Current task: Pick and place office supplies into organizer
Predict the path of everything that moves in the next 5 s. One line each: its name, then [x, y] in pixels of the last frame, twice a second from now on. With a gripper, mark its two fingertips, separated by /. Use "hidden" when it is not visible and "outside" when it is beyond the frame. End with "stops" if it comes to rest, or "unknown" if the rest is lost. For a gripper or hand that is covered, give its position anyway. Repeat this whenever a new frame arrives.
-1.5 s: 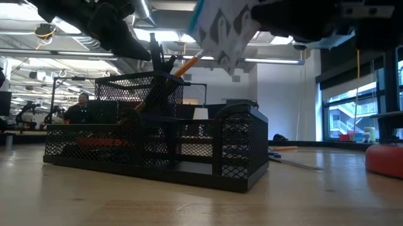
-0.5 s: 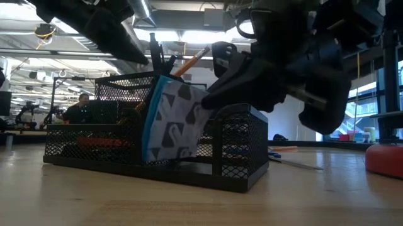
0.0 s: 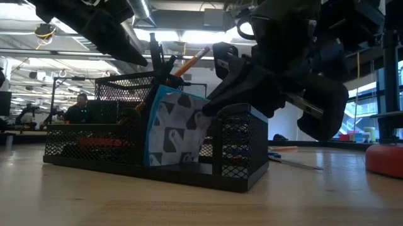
blue and white swan-patterned cloth: [176, 126] [178, 128] [180, 130] [188, 133] [188, 134] [197, 164] stops
robot's left gripper: [147, 64]/[146, 63] [147, 65]/[146, 63] [147, 65]/[145, 64] [146, 66]/[145, 65] [144, 68]/[143, 67] [141, 72]/[140, 71] [141, 72]/[140, 71] [141, 73]/[141, 71] [140, 74]/[139, 72] stops
robot's right gripper: [205, 113]/[203, 111] [207, 117]/[203, 113] [212, 119]/[199, 109] [229, 120]/[211, 109] [236, 116]/[214, 108] [252, 116]/[229, 113] [219, 103]/[219, 106] [225, 116]/[234, 122] [237, 132]/[245, 135] [240, 134]/[247, 137] [238, 133]/[251, 138]

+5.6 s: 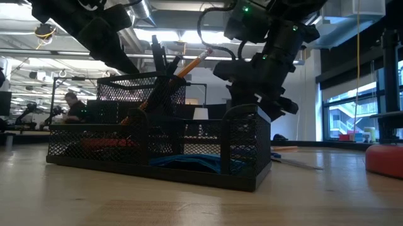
blue-handled scissors: [272, 158] [272, 158] [267, 156] [279, 155] [286, 155] [288, 156] [266, 143] [211, 96] [210, 94] [208, 92] [205, 89]
robot's left gripper: [139, 75]/[138, 74] [139, 75]/[138, 74] [138, 75]/[137, 74] [138, 75]/[137, 74] [138, 75]/[137, 74] [138, 75]/[137, 74] [138, 75]/[137, 74] [151, 58]/[150, 56] [165, 77]/[161, 80] [177, 72]/[170, 80] [176, 64]/[169, 74]
robot's right gripper: [233, 131]/[249, 137] [236, 133]/[253, 139] [238, 149]/[256, 153] [244, 154]/[259, 155] [245, 155]/[257, 155] [249, 155]/[252, 155] [221, 134]/[224, 134] [189, 85]/[191, 84] [183, 82]/[184, 82] [181, 80]/[181, 81] [174, 71]/[174, 73]

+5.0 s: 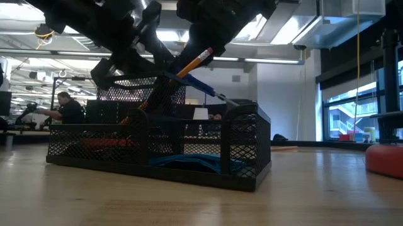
blue-handled scissors: [205, 89] [204, 86] [203, 83] [201, 80] [195, 74] [189, 68] [175, 53] [129, 19] [118, 44] [125, 72] [133, 74]
robot's left gripper: [176, 64]/[169, 74] [175, 64]/[169, 73] [172, 64]/[170, 67] [171, 64]/[170, 66] [170, 67]/[169, 69] [162, 58]/[160, 60] [140, 44]/[139, 45] [106, 12]/[103, 11] [97, 23]/[94, 21] [110, 43]/[102, 39] [114, 42]/[106, 38]
robot's right gripper: [174, 71]/[174, 73] [169, 63]/[169, 66] [169, 62]/[169, 65] [169, 62]/[169, 66] [180, 53]/[181, 59] [208, 70]/[210, 72] [226, 110]/[228, 108] [242, 130]/[245, 127] [236, 129]/[240, 127] stops

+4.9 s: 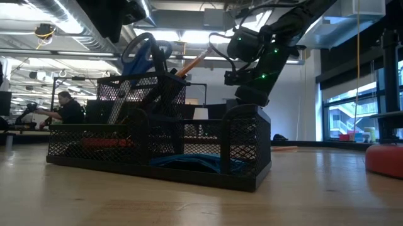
blue-handled scissors: [133, 74] [133, 74] [133, 74] [158, 78] [166, 78] stops
robot's left gripper: [114, 42]/[106, 38] [120, 42]/[114, 39] [128, 58]/[121, 56] [136, 54]/[129, 52] [139, 38]/[133, 36] [159, 32]/[155, 29] [149, 62]/[146, 60] [143, 76]/[140, 74] stops
robot's right gripper: [236, 129]/[240, 127] [236, 129]/[240, 127] [236, 129]/[240, 127] [237, 130]/[241, 128] [249, 135]/[251, 133] [260, 126]/[258, 125] [293, 125]/[287, 124] [286, 125]/[280, 121] [290, 141]/[278, 137] [294, 154]/[285, 151] [290, 154]/[287, 154]

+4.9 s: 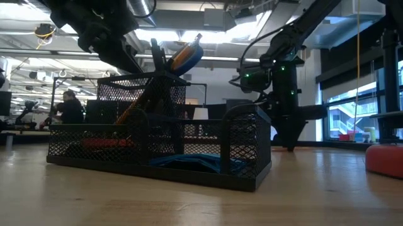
orange pencil: [286, 149] [287, 149] [255, 149] [224, 148] [192, 148] stops
robot's left gripper: [143, 75]/[140, 74] [147, 71]/[145, 70] [151, 67]/[149, 66] [152, 73]/[150, 73] [151, 123]/[149, 125] [145, 143]/[143, 144] [143, 148]/[141, 148] [142, 145]/[140, 146] [150, 147]/[149, 148] [149, 153]/[147, 154] [147, 154]/[145, 155]
robot's right gripper: [291, 154]/[287, 153] [285, 155]/[285, 154] [243, 149]/[243, 149] [203, 155]/[203, 155] [187, 154]/[187, 154] stops

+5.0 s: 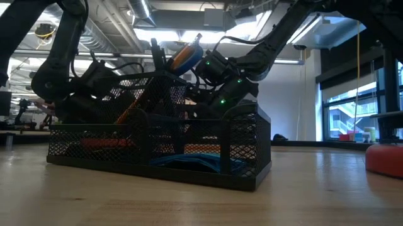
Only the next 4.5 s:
orange pencil: [192, 148] [192, 148] [192, 148] [192, 148] [192, 148] [192, 148] [192, 148] [191, 148] [188, 136] [186, 121]
robot's left gripper: [147, 154]/[145, 155] [143, 154]/[142, 155] [143, 154]/[142, 155] [144, 154]/[143, 154] [143, 154]/[143, 154] [143, 154]/[143, 154] [144, 153]/[144, 153] [145, 147]/[145, 147] [152, 123]/[152, 123] [152, 112]/[152, 112]
robot's right gripper: [186, 154]/[186, 154] [186, 154]/[186, 154] [186, 154]/[186, 154] [185, 154]/[185, 154] [184, 152]/[184, 152] [178, 147]/[179, 146] [172, 112]/[177, 111] [195, 99]/[201, 102] [201, 107]/[207, 110] [215, 97]/[221, 97]

